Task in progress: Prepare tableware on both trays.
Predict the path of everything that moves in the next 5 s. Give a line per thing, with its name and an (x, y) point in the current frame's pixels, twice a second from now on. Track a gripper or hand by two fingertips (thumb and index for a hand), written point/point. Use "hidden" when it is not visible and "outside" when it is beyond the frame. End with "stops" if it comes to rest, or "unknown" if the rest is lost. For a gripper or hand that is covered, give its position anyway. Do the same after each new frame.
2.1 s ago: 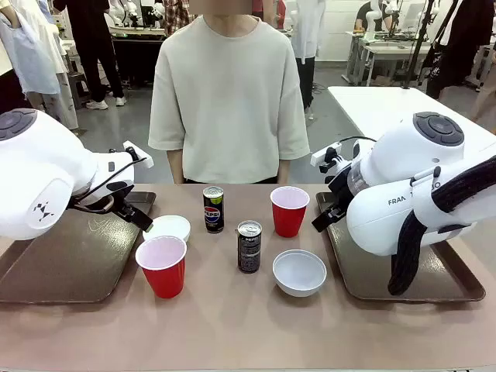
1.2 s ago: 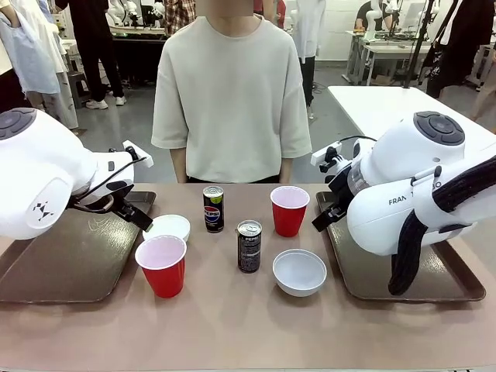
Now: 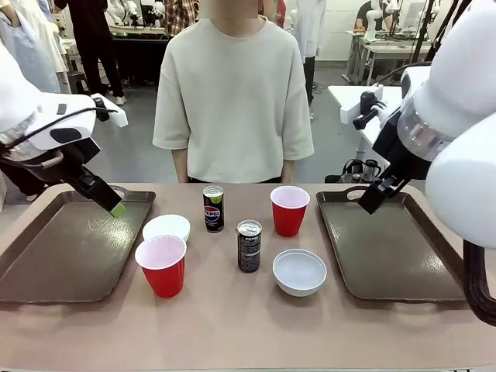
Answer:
black Pepsi can: (214, 209) (214, 209) (214, 209) (214, 209) (214, 209) (214, 209) (214, 209) (214, 209) (215, 210) (230, 98) (222, 101)
hand on the left: outside outside outside outside outside outside (194, 181)/(184, 191) (217, 182)/(201, 198) (228, 202)/(209, 219) (218, 91)/(246, 105) (211, 95)/(231, 102)
robot's left gripper: (119, 213)/(91, 193) (123, 206)/(99, 193) (86, 171)/(88, 184) (66, 179)/(64, 199) stops
robot's right gripper: (401, 179)/(366, 208) (388, 190)/(356, 209) (399, 201)/(383, 184) (405, 204)/(393, 176) (408, 207)/(395, 179) (409, 206)/(395, 178) (409, 206)/(395, 179) (409, 206)/(395, 178) (397, 197)/(360, 182) (366, 232)/(325, 227) (363, 242)/(322, 242)

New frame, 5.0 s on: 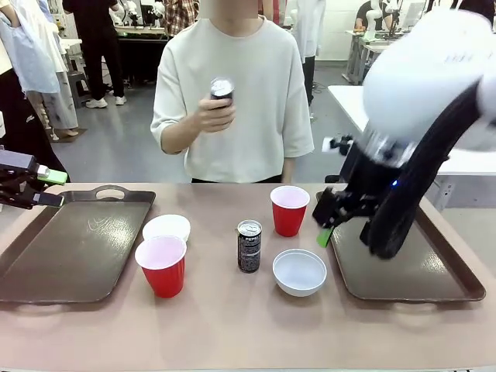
black Pepsi can: (222, 101) (102, 199) (94, 212) stops
black Pepsi can: (249, 246) (249, 246) (249, 246) (249, 246) (249, 246) (249, 246) (249, 246) (249, 246) (249, 246) (253, 238) (302, 222)
white plastic bowl: (299, 273) (299, 273) (299, 273) (299, 273) (304, 267) (337, 256) (357, 235) (396, 204) (396, 204) (405, 213) (408, 225)
hand on the left: (211, 95)/(231, 102) (113, 197)/(83, 189) (131, 200)/(110, 199) (177, 187)/(171, 194) outside outside outside outside outside outside outside
hand on the right: outside outside outside outside outside outside outside (243, 158)/(238, 172) (224, 184)/(233, 193) (243, 213)/(244, 224) (296, 205)/(303, 213)
robot's right gripper: (363, 242)/(322, 242) (339, 244)/(299, 245) (331, 267)/(303, 268) (323, 269)/(313, 269) (320, 267)/(318, 267) (364, 250)/(362, 250) (383, 229)/(382, 229) (418, 204)/(416, 203) (418, 203)/(417, 203) (432, 210)/(430, 210) (426, 228)/(425, 228)

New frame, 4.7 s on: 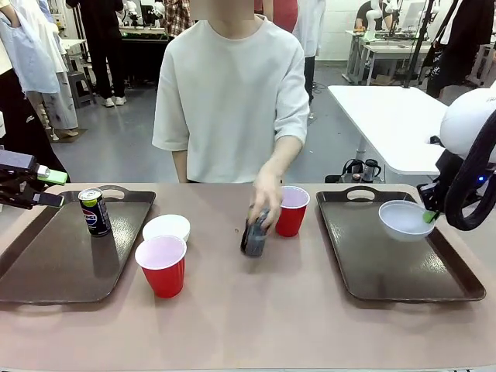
black Pepsi can: (256, 232) (333, 215) (381, 206) stops
white plastic bowl: (407, 220) (409, 229) (417, 233) (428, 236) (416, 243) (403, 246) (395, 247) stops
hand on the left: outside outside outside outside outside outside outside outside (181, 164)/(177, 171) (181, 210)/(144, 226) (185, 235)/(136, 247)
hand on the right: (251, 209)/(250, 223) (325, 203)/(339, 207) (368, 189)/(387, 186) (346, 176)/(361, 173) outside outside outside outside outside outside outside
robot's right gripper: (429, 221)/(427, 221) (426, 227)/(425, 227) (447, 227)/(445, 227) (453, 235)/(451, 235) (438, 252)/(436, 252) (425, 249)/(414, 248) (433, 245)/(404, 243) (447, 231)/(416, 227) (447, 208)/(434, 180) (485, 201)/(480, 162) (485, 204)/(479, 165)

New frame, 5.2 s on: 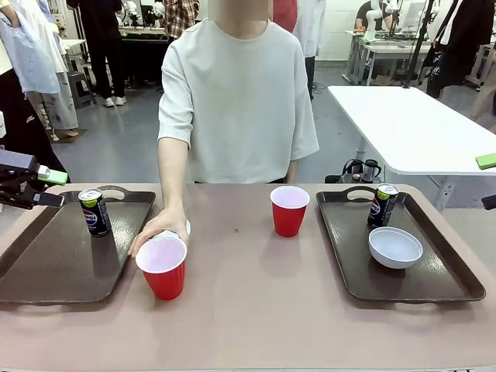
red plastic cup: (162, 268) (188, 197) (213, 126) (213, 80) (110, 138) (57, 199) (54, 214) stops
hand on the left: (186, 245)/(133, 256) (195, 184)/(176, 193) (204, 124)/(220, 130) (196, 83)/(227, 86) (118, 124)/(94, 123) (77, 183)/(28, 178) (78, 176)/(57, 171) outside outside outside outside
robot's left gripper: (66, 181)/(63, 202) (76, 180)/(69, 198) (91, 205)/(67, 209) (111, 208)/(82, 204) (39, 256)/(16, 251) outside (12, 258)/outside (102, 220)/(67, 216) (146, 204)/(113, 202) (152, 207)/(119, 204) (159, 214)/(127, 210)

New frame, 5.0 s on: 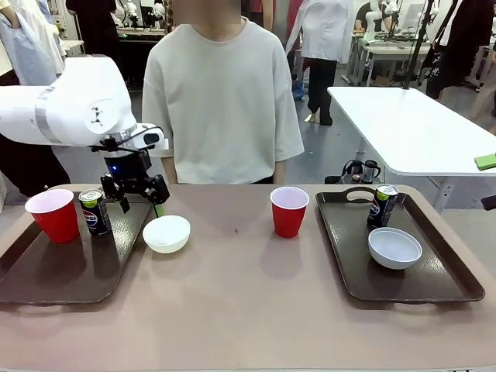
white plastic bowl: (167, 233) (167, 233) (168, 234) (169, 234) (173, 235) (173, 235) (173, 234) (142, 215) (105, 225) (95, 230) (93, 247)
red plastic cup: (289, 211) (289, 211) (289, 211) (289, 211) (282, 196) (247, 123) (251, 117) (323, 182) (352, 210) stops
hand on the right: outside outside (279, 164)/(281, 171) (281, 188)/(304, 207) (268, 187)/(295, 203) (229, 129)/(232, 146) (235, 127)/(238, 139) (303, 174)/(334, 186) (331, 205)/(365, 198) (307, 192)/(329, 186) outside
robot's left gripper: (159, 214)/(127, 210) (163, 226)/(141, 221) (161, 228)/(151, 226) (160, 230)/(152, 228) (158, 227)/(150, 225) (156, 229)/(151, 227) (158, 230)/(156, 229) (127, 210)/(125, 210) (82, 221)/(80, 221) (73, 229)/(72, 228) (73, 240)/(72, 240)

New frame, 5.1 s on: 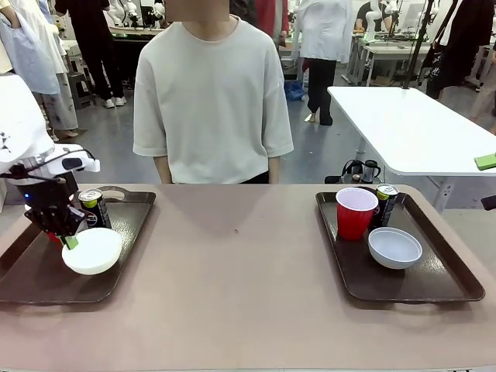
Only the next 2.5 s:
white plastic bowl: (92, 251) (89, 263) stops
robot's left gripper: (73, 245)/(71, 245) (80, 256)/(56, 253) (75, 237)/(50, 232) (65, 191)/(43, 198) (17, 168)/(14, 193) (13, 163)/(13, 192)

